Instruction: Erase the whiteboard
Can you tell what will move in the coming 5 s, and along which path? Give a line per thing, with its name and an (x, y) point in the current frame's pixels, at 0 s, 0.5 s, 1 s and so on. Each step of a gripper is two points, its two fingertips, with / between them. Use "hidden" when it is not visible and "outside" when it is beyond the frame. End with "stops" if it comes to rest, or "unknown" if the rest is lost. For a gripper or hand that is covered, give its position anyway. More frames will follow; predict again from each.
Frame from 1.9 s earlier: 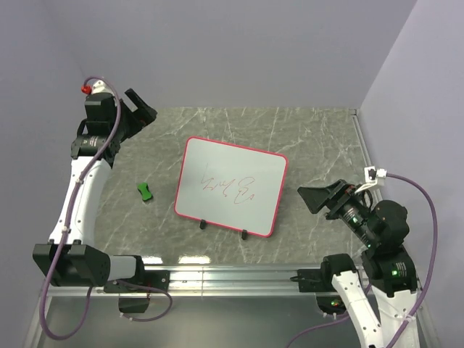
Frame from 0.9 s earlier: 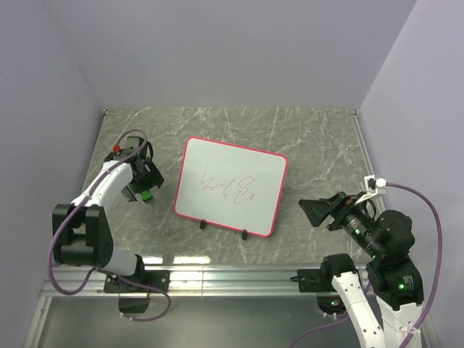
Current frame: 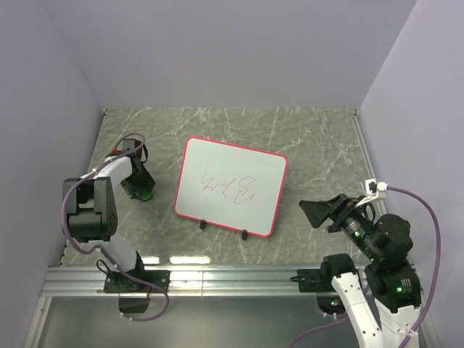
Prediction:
green eraser: (145, 191) (145, 191) (144, 171) (152, 180) (171, 184) (223, 192) (234, 197) (211, 199) (242, 192) (234, 181) (243, 173)
red-framed whiteboard: (231, 186) (231, 186) (231, 186) (231, 186) (227, 186) (227, 187) (231, 184) (235, 178) (236, 177) stops
robot's left gripper: (138, 197)/(149, 191) (145, 191)/(145, 190) (143, 170)/(144, 169) (152, 180)/(152, 179) (166, 184)/(167, 183) (229, 191)/(230, 191) (250, 195)/(251, 195) (210, 198)/(211, 198) (247, 190)/(248, 190) (230, 178)/(231, 178) (220, 172)/(221, 171)
robot's right gripper: (301, 200)/(318, 201) (300, 195)/(318, 197) (284, 168)/(302, 175) (273, 160)/(285, 165) (266, 161)/(266, 161) (266, 164)/(267, 164) (270, 166)/(270, 166) (272, 164)/(272, 164) stops

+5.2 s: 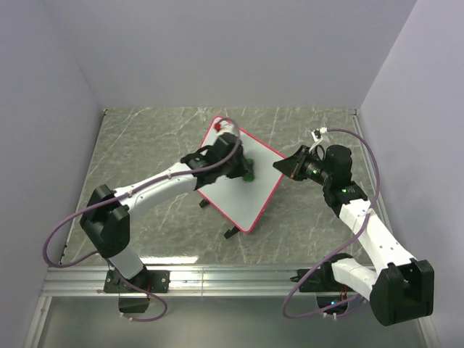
green eraser: (248, 170) (249, 178) (220, 179) (222, 168) (225, 147) (217, 158) (222, 163) (225, 168) (226, 163) (238, 154) (216, 165)
robot's left gripper: (249, 169)/(250, 169) (257, 173)/(257, 173) (219, 183)/(219, 182) (222, 170)/(223, 170) (228, 138)/(228, 138) (213, 165)/(214, 165) (241, 155)/(242, 155) (226, 169)/(227, 168) (228, 154)/(229, 154) (250, 147)/(251, 147) (214, 154)/(215, 154)
robot's right gripper: (274, 165)/(275, 165) (274, 167)/(274, 167) (274, 169)/(275, 169) (275, 170)/(275, 170) (275, 173)/(276, 173) (275, 176)/(275, 176) (276, 175)/(277, 175) (275, 176)/(276, 176) (274, 177)/(274, 178) stops

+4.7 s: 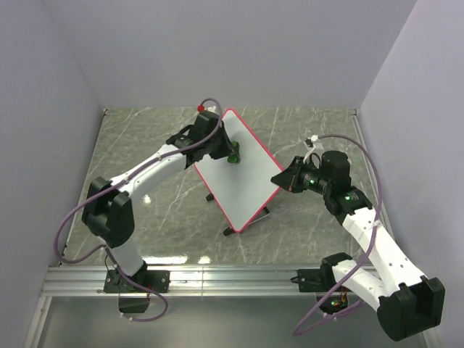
green eraser: (233, 152) (200, 177) (184, 198) (186, 195) stops
red-framed whiteboard: (239, 170) (243, 177) (247, 181) (250, 186) (247, 187) (246, 187) (246, 187) (242, 196) (259, 172) (265, 180) (260, 178)
robot's left gripper: (234, 151)/(235, 151) (198, 169)/(199, 168) (167, 200)/(186, 192) (166, 200)/(185, 191) (169, 190)/(189, 181) (169, 189)/(189, 181) (170, 180)/(190, 172) (169, 180)/(189, 172) (169, 180)/(190, 172) (167, 185)/(188, 178) (167, 185)/(187, 177)
robot's right gripper: (272, 179)/(273, 179) (277, 185)/(278, 185) (280, 192)/(280, 192) (281, 200)/(285, 199) (276, 200)/(292, 197) (276, 200)/(292, 197) (273, 203)/(284, 204) (276, 205)/(276, 205) (286, 174)/(286, 174) (290, 179)/(290, 179) (285, 182)/(285, 182)

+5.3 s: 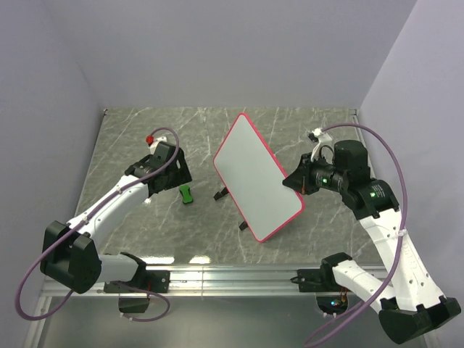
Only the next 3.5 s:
red-framed whiteboard: (258, 178) (258, 185) (258, 184) (259, 184) (262, 185) (265, 187) stops
robot's left gripper: (166, 184)/(187, 177) (165, 186)/(186, 179) (168, 185)/(188, 178) (168, 184)/(188, 177) (166, 184)/(187, 177) (168, 177)/(188, 169) (167, 178)/(188, 171) (157, 146)/(182, 138)
robot's right gripper: (284, 181)/(285, 181) (283, 186)/(283, 186) (279, 180)/(280, 179) (269, 180)/(285, 176) (274, 178)/(294, 174) (279, 179)/(301, 174) (280, 182)/(302, 178) (281, 182)/(300, 181)

